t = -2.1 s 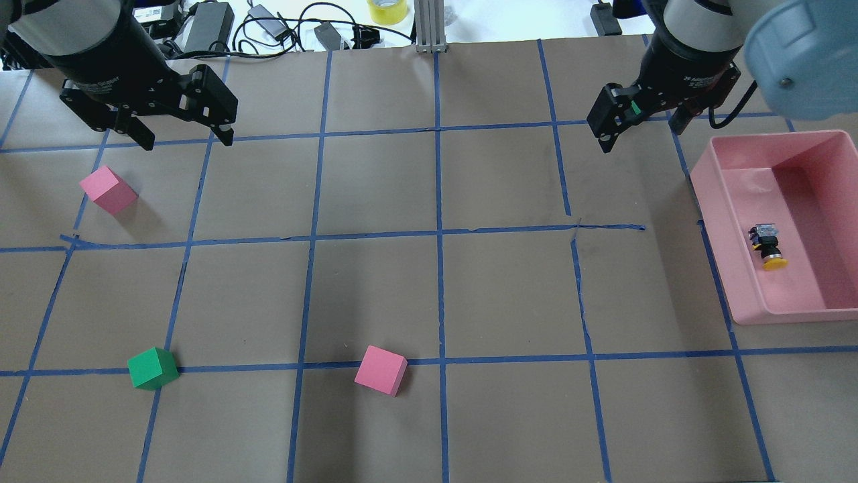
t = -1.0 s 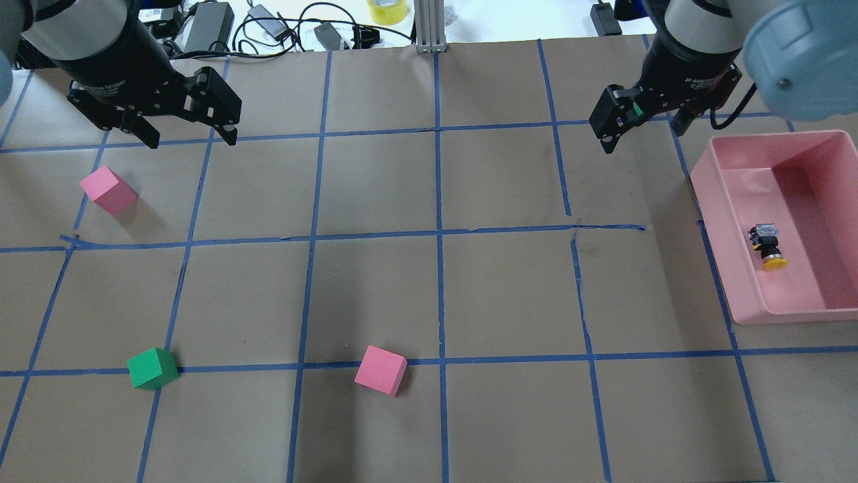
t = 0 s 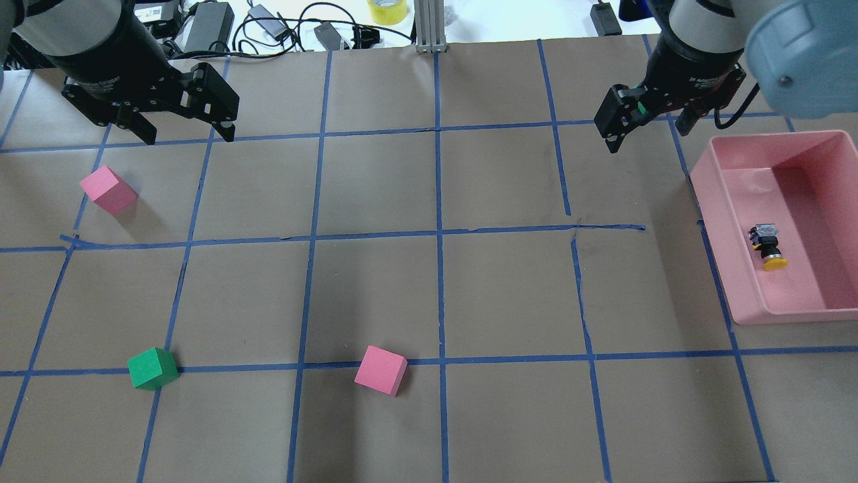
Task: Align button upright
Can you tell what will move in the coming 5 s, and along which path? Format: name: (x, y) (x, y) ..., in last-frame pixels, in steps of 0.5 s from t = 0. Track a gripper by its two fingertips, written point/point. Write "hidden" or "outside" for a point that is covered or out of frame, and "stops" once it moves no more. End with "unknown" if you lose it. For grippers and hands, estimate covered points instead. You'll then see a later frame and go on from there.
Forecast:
black push button with yellow cap: (767, 247) (767, 247) (767, 247) (767, 247) (767, 247) (767, 247) (767, 247) (767, 247) (767, 247) (773, 246) (790, 232)
robot's right gripper: (613, 147)/(677, 131) (677, 137)/(745, 129) (779, 149)/(848, 145) (793, 177)/(857, 178) (779, 210)/(839, 214) (769, 223)/(825, 231) (764, 239)/(819, 247) (762, 252)/(817, 260) (764, 253)/(816, 260) (766, 257)/(805, 262) (781, 251)/(806, 254)

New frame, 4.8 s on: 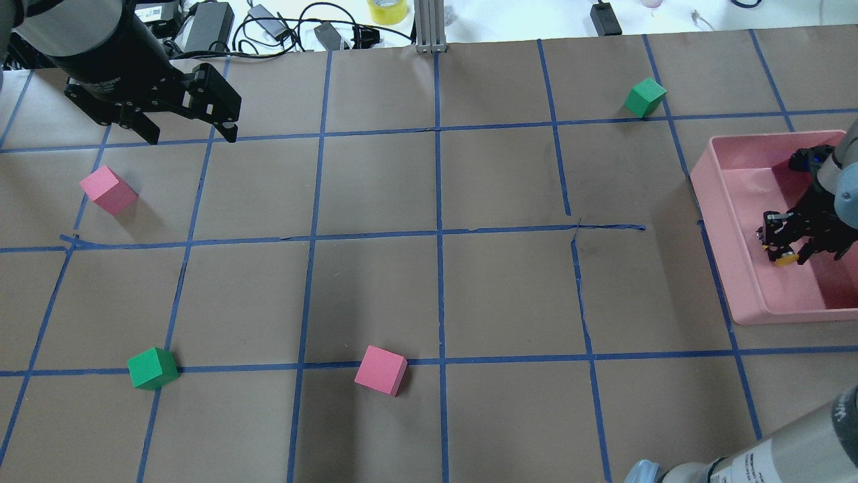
black push button with yellow cap: (779, 243) (811, 214) (819, 195) (783, 176) (625, 157) (502, 168) (441, 177) (427, 178) (444, 172) (436, 188) (426, 193)
robot's right gripper: (774, 257)/(798, 260) (804, 229)/(831, 232) (811, 207)/(839, 210) (724, 179)/(749, 182) (593, 168)/(616, 170) (499, 180)/(520, 181) (435, 189)/(455, 191) (417, 192)/(437, 197) (439, 185)/(458, 189) (433, 198)/(452, 204) (422, 203)/(440, 210)

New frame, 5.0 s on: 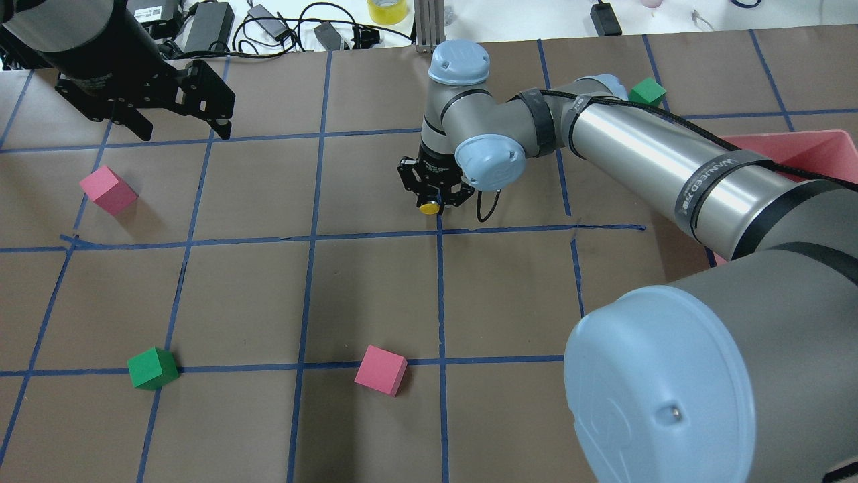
robot's left gripper: (153, 135)/(226, 133) (151, 134)/(224, 133) (154, 135)/(226, 136) (159, 142)/(230, 143) (195, 163)/(264, 162) (278, 171)/(341, 172) (327, 193)/(384, 193) (354, 207)/(407, 200) (378, 215)/(426, 204) (398, 209)/(443, 197) (404, 206)/(448, 195)
robot's right gripper: (422, 204)/(441, 211) (419, 201)/(439, 208) (416, 202)/(446, 213) (414, 181)/(460, 195) (475, 163)/(528, 168) (552, 147)/(615, 145) (571, 116)/(636, 115) (567, 105)/(632, 106) (581, 114)/(648, 114) (605, 134)/(675, 130) (613, 144)/(684, 140)

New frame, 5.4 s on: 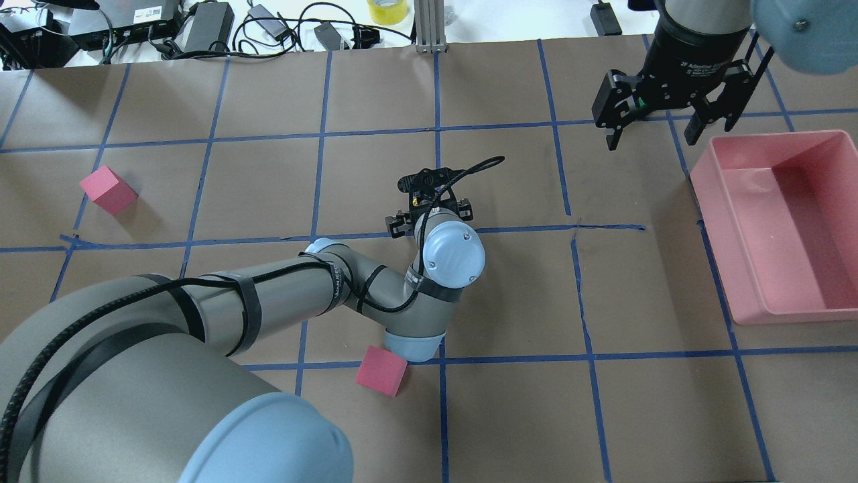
black push button with yellow cap: (425, 199) hidden hidden hidden hidden hidden hidden hidden (434, 215) (442, 215) (450, 215)
robot's left gripper: (403, 213)/(446, 202) (404, 215)/(445, 205) (408, 213)/(441, 205) (414, 212)/(438, 206) (416, 210)/(436, 205) (421, 194)/(442, 191) (422, 190)/(445, 187) (420, 200)/(443, 197) (425, 223)/(449, 218) (426, 232)/(447, 222) (451, 222)/(467, 206)

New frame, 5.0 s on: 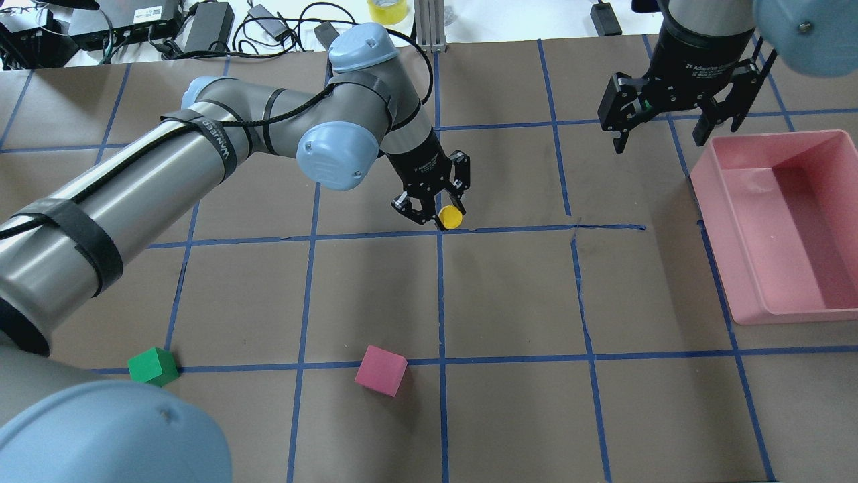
robot's left gripper: (450, 223)/(466, 208) (444, 210)/(457, 192) (444, 216)/(454, 199) (436, 223)/(446, 206) (435, 226)/(446, 209) (422, 227)/(446, 189) (389, 200)/(420, 158) (313, 183)/(366, 152) (228, 150)/(292, 141) (193, 128)/(260, 128) (194, 116)/(262, 117)
robot's right gripper: (620, 148)/(694, 142) (620, 148)/(694, 142) (620, 150)/(693, 143) (620, 150)/(693, 144) (620, 151)/(693, 144) (620, 149)/(694, 143) (620, 149)/(694, 143) (612, 148)/(684, 143) (605, 145)/(675, 140) stops

